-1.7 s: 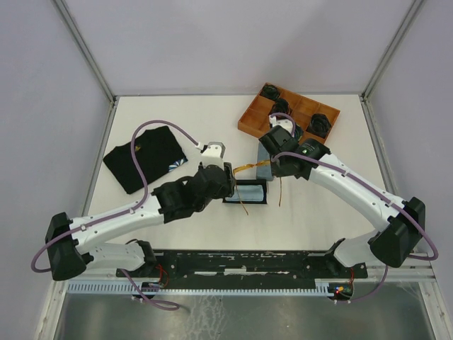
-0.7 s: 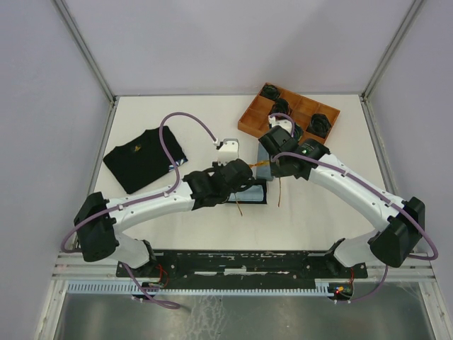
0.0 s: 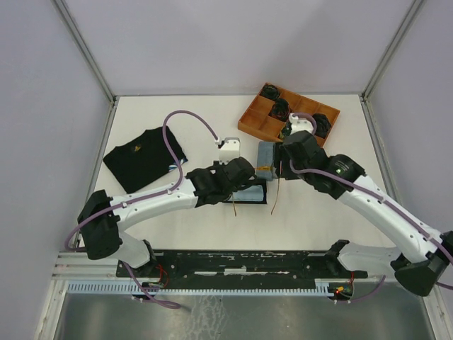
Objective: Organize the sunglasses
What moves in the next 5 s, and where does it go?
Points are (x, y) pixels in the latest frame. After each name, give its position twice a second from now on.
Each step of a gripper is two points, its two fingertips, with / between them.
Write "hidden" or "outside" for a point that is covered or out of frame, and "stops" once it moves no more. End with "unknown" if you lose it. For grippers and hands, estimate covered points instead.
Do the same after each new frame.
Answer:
yellow sunglasses: (255, 179) (250, 159) (246, 138) (240, 135) (238, 134) (239, 135) (240, 136) stops
robot's left gripper: (234, 177)/(234, 177) (230, 162)/(230, 162) (241, 152)/(241, 152) (240, 145)/(240, 145) (241, 146)/(241, 146) (243, 148)/(243, 148) (243, 148)/(243, 148) stops
robot's right gripper: (272, 167)/(289, 166) (300, 168)/(316, 166) (270, 166)/(281, 157) (247, 143)/(254, 131) (245, 134)/(248, 120) (242, 135)/(245, 123) (243, 131)/(245, 121) stops

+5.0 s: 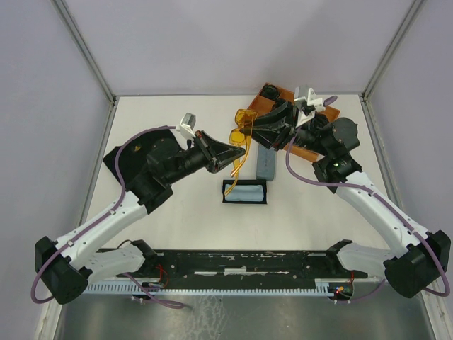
yellow sunglasses: (241, 138) (242, 138) (242, 138) (243, 138) (258, 140) (271, 168) (267, 179) (262, 189) (257, 194) (256, 196) (264, 188)
robot's left gripper: (245, 151)/(245, 151) (246, 149)/(246, 149) (246, 151)/(246, 149) (240, 157)/(244, 149) (213, 158)/(221, 152) (187, 160)/(202, 157) (205, 170)/(217, 169) (220, 177)/(233, 179) (231, 186)/(243, 188) (241, 186)/(253, 188) (236, 181)/(249, 184)
robot's right gripper: (242, 128)/(243, 122) (242, 127)/(244, 122) (244, 124)/(244, 124) (250, 123)/(250, 123) (268, 129)/(268, 129) (280, 157)/(280, 157) (276, 184)/(276, 184) (271, 187)/(271, 187) (266, 186)/(266, 186) (261, 188)/(261, 188) (268, 186)/(268, 186)

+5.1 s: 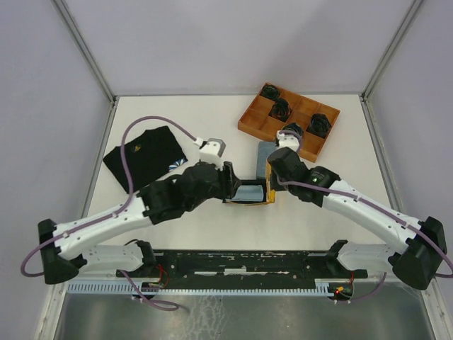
yellow sunglasses: (267, 184) (267, 171) (268, 171) (270, 176) (269, 180) (271, 183) (281, 192) (289, 200) (290, 204) stops
robot's left gripper: (228, 179)/(240, 182) (220, 200)/(231, 204) (225, 193)/(236, 196) (233, 183)/(245, 186) (245, 183)/(256, 186) (251, 181)/(263, 185) (231, 168)/(247, 175) (235, 173)/(248, 185) (230, 166)/(242, 174) (218, 164)/(230, 169) (218, 172)/(229, 177)
robot's right gripper: (273, 179)/(273, 179) (277, 162)/(277, 162) (275, 166)/(275, 166) (273, 174)/(273, 174) (271, 179)/(271, 179) (272, 181)/(272, 181) (286, 191)/(286, 191) (292, 199)/(292, 199) (292, 203)/(292, 203) stops

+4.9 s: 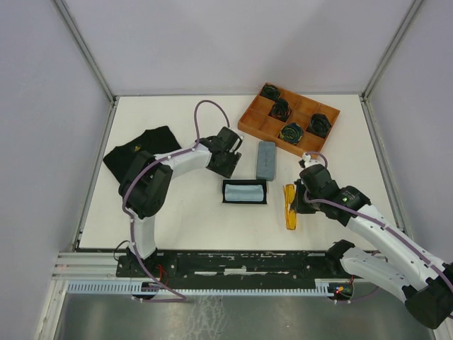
yellow sunglasses: (290, 207) (288, 206) (287, 205) (285, 205) (279, 205) (274, 205) (270, 207) (268, 209) (267, 211) stops
black glasses case: (245, 192) (248, 198) (252, 204) (256, 209) (260, 210) (264, 211) stops
robot's left gripper: (218, 171)/(229, 176) (217, 178)/(227, 184) (220, 193)/(230, 199) (232, 207)/(241, 214) (240, 213)/(249, 220) (230, 215)/(239, 221) (234, 207)/(244, 212) stops
robot's right gripper: (293, 206)/(293, 206) (291, 206)/(291, 206) (289, 205)/(289, 205) (288, 204)/(288, 204) (281, 205)/(281, 205) (275, 205)/(275, 205) (271, 206)/(271, 206) (269, 210)/(269, 210) (268, 211)/(268, 211) (266, 211)/(266, 211) (264, 211)/(264, 211)

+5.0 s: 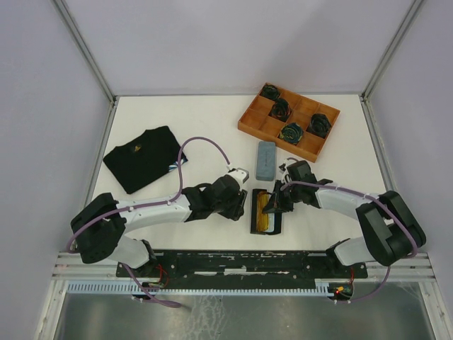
robot's left gripper: (234, 208)/(243, 213) (234, 208)/(243, 212) (235, 208)/(243, 212) (235, 208)/(244, 213) (240, 208)/(249, 212) (239, 211)/(247, 216) stops
robot's right gripper: (264, 211)/(264, 211) (261, 210)/(261, 210) (264, 210)/(268, 211) (270, 210)/(273, 211) (271, 210)/(271, 210) (270, 210)/(270, 211) (266, 210)/(267, 210) (264, 210)/(265, 210) stops

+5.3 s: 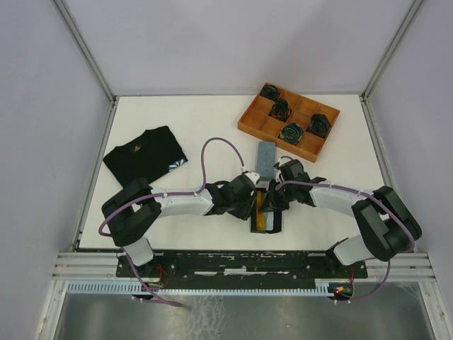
robot's left gripper: (242, 211)/(250, 215) (242, 211)/(249, 215) (241, 211)/(249, 214) (241, 211)/(249, 215) (241, 211)/(249, 215) (238, 210)/(246, 214) (228, 202)/(236, 206) (225, 201)/(234, 205) (220, 196)/(231, 201) (217, 198)/(228, 203) (211, 197)/(222, 201)
robot's right gripper: (260, 210)/(261, 210) (267, 202)/(270, 202) (291, 199)/(297, 200) (281, 209)/(289, 210) (272, 205)/(281, 207) (265, 205)/(275, 207) (260, 208)/(270, 209) (259, 207)/(271, 207) (252, 211)/(270, 210) (250, 216)/(267, 213) (252, 217)/(267, 213)

